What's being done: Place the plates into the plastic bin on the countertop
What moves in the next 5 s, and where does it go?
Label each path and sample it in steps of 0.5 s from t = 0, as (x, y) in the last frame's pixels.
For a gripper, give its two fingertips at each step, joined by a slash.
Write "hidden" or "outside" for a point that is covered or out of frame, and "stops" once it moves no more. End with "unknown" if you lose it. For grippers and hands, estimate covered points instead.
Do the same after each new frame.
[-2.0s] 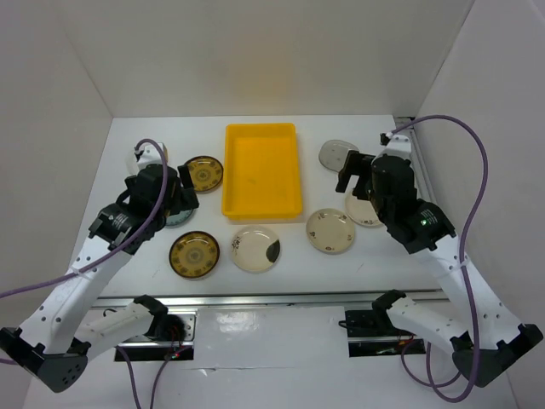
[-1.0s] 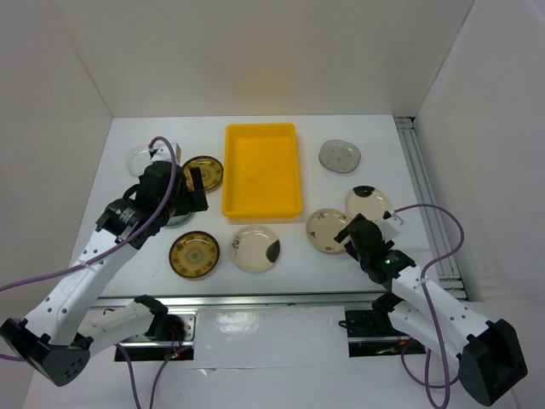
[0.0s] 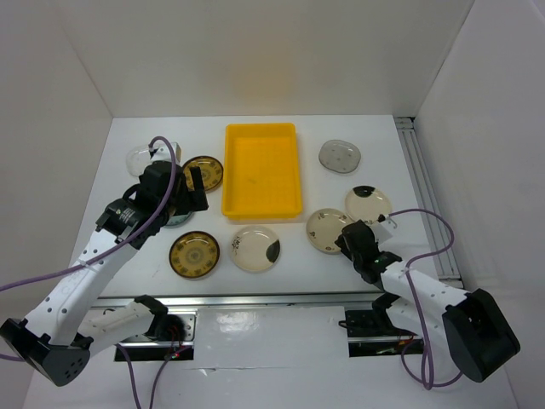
cream floral plate: (330, 231) (329, 230) (330, 232) (329, 216) (297, 214) (265, 168) (267, 153) (262, 167) stops
robot's left gripper: (173, 199)/(204, 195) (173, 199)/(205, 195) (174, 199)/(205, 195) (184, 199)/(214, 198) (199, 200)/(227, 203) (198, 199)/(226, 201) (196, 199)/(224, 201) (196, 199)/(224, 201) (196, 199)/(224, 201) (177, 199)/(207, 193) (155, 238)/(172, 214)
robot's right gripper: (341, 236)/(351, 245) (345, 242)/(348, 244) (349, 243)/(349, 243) (352, 228)/(352, 228) (322, 223)/(322, 223) (288, 167)/(288, 167) (286, 152)/(286, 152) (281, 165)/(281, 165) (272, 159)/(284, 161) (275, 148)/(301, 152) (305, 195)/(329, 194)

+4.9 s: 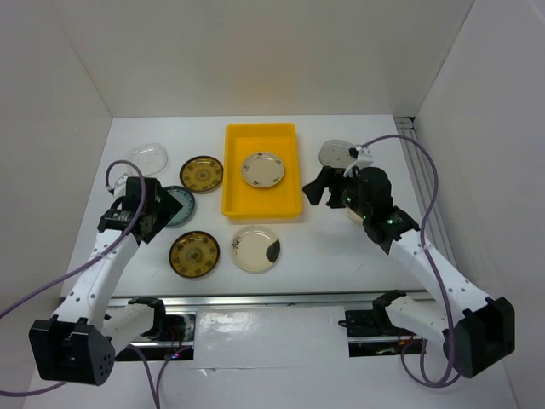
blue patterned plate: (173, 206) (173, 206) (173, 206) (171, 205) (167, 202) (205, 170) (250, 158) (264, 161) (262, 168) stops
robot's left gripper: (157, 229)/(178, 208) (152, 246)/(162, 221) (153, 233)/(159, 212) (155, 224)/(156, 217) (155, 218)/(155, 218) (159, 190)/(159, 190) (234, 159)/(234, 159) (245, 165)/(245, 165) (237, 165)/(254, 156) (232, 154)/(253, 146) (191, 219)/(212, 205)
robot's right gripper: (304, 187)/(329, 187) (307, 218)/(330, 214) (310, 221)/(332, 217) (314, 220)/(337, 216) (316, 218)/(340, 215) (317, 216)/(341, 214) (330, 205)/(355, 207) (331, 206)/(357, 209) (333, 206)/(358, 210) (363, 212)/(385, 233) (366, 228)/(383, 249)

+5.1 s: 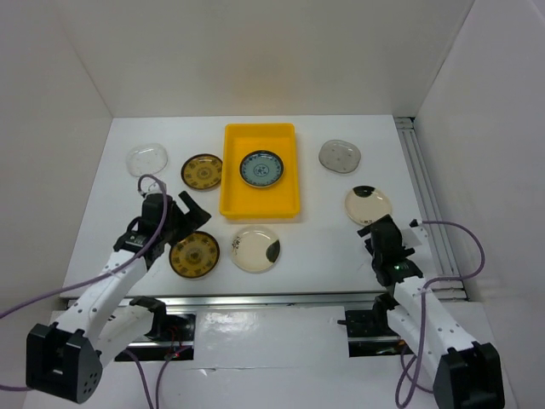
cream plate with dark patch: (368, 206) (368, 206) (367, 207) (359, 205) (318, 161) (263, 161) (261, 160) (261, 167) stops
yellow plate with brown rim: (194, 254) (194, 254) (194, 254) (194, 254) (194, 254) (194, 254) (194, 254) (195, 253) (197, 251) (200, 239) (212, 198)
robot's left gripper: (188, 229)/(209, 215) (186, 239)/(206, 224) (180, 240)/(201, 224) (172, 244)/(194, 227) (174, 259)/(194, 239) (169, 271)/(187, 248) (169, 275)/(186, 253) (172, 275)/(185, 258) (178, 269)/(181, 266) (175, 260)/(175, 258) (173, 216)/(174, 215)
robot's right gripper: (368, 228)/(383, 248) (377, 211)/(388, 230) (378, 221)/(379, 222) (377, 217)/(378, 218) (326, 167)/(327, 167) (283, 154)/(283, 154) (277, 156)/(284, 158) (254, 148)/(278, 150) (268, 133)/(293, 132) (281, 139)/(307, 141) (304, 204)/(330, 208)

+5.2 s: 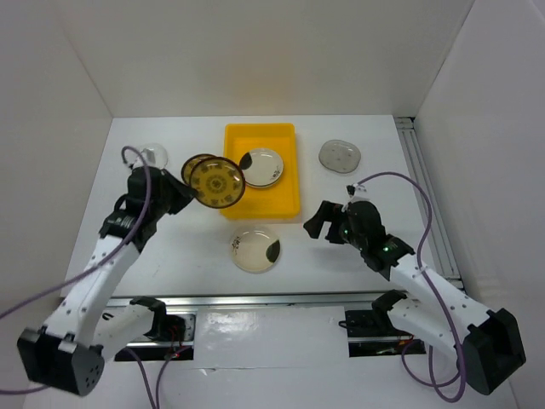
yellow plate with brown rim: (217, 182) (247, 166) (258, 158) (259, 163) stops
cream plate with dark patch: (255, 249) (255, 249) (255, 249) (255, 249) (255, 250) (252, 240) (253, 202) (264, 155) (261, 161) (260, 166) (260, 166)
robot's left gripper: (194, 191)/(195, 190) (228, 165)/(229, 164) (237, 167)/(239, 167) (230, 165)/(246, 158) (227, 150)/(248, 141) (196, 166)/(220, 155) (182, 206)/(205, 192) (181, 220)/(203, 205) (180, 227)/(201, 212) (180, 226)/(199, 209) (179, 211)/(194, 193)
robot's right gripper: (305, 224)/(329, 228) (297, 251)/(319, 252) (288, 264)/(309, 263) (275, 253)/(295, 252) (271, 244)/(278, 245) (277, 247)/(277, 247) (286, 178)/(286, 178) (284, 152)/(284, 152) (275, 156)/(282, 158) (260, 137)/(282, 138) (282, 176)/(304, 173)

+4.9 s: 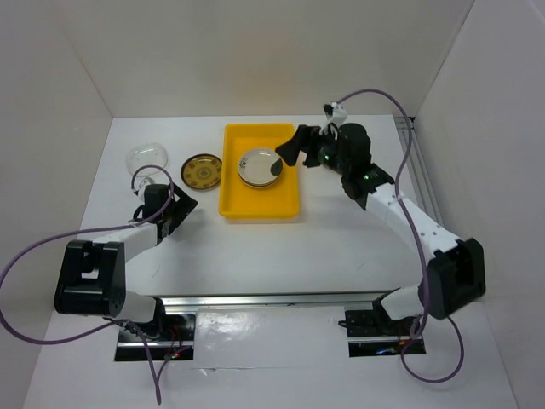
yellow plate with brown rim: (203, 171) (203, 171) (203, 172) (202, 165) (207, 144) (261, 146) (267, 152) (262, 161) stops
robot's left gripper: (179, 220)/(195, 202) (185, 197)/(196, 180) (190, 187)/(192, 184) (187, 190)/(187, 190) (187, 156)/(187, 156) (243, 152)/(243, 152) (247, 157)/(247, 157) (236, 164)/(251, 154) (215, 154)/(236, 140) (191, 192)/(212, 178) (180, 206)/(201, 192)
robot's right gripper: (276, 149)/(299, 147) (288, 192)/(310, 189) (294, 188)/(316, 187) (299, 187)/(321, 187) (304, 189)/(327, 188) (312, 191)/(335, 191) (314, 194)/(338, 195) (316, 194)/(341, 196) (341, 187)/(364, 198) (353, 176)/(369, 190) (355, 160)/(360, 165)

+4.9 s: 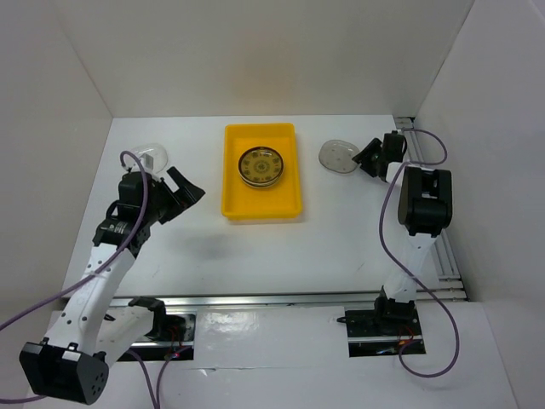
smoky grey glass plate: (340, 157) (339, 154) (312, 121) (262, 152) (262, 159) (261, 163) stops
robot's left gripper: (181, 205)/(203, 191) (179, 214)/(199, 199) (179, 218)/(200, 205) (180, 223)/(201, 210) (180, 223)/(202, 210) (180, 223)/(201, 209) (160, 217)/(176, 194) (153, 213)/(155, 190) (150, 185)/(147, 164) (148, 177)/(147, 164) (151, 173)/(151, 173)
robot's right gripper: (354, 160)/(362, 167) (357, 163)/(357, 163) (334, 122)/(334, 122) (281, 145)/(281, 145) (280, 154)/(285, 155) (265, 141)/(289, 144) (291, 151)/(318, 155) (279, 213)/(301, 210) (275, 226)/(296, 220) (275, 219)/(296, 212) (277, 221)/(300, 215)

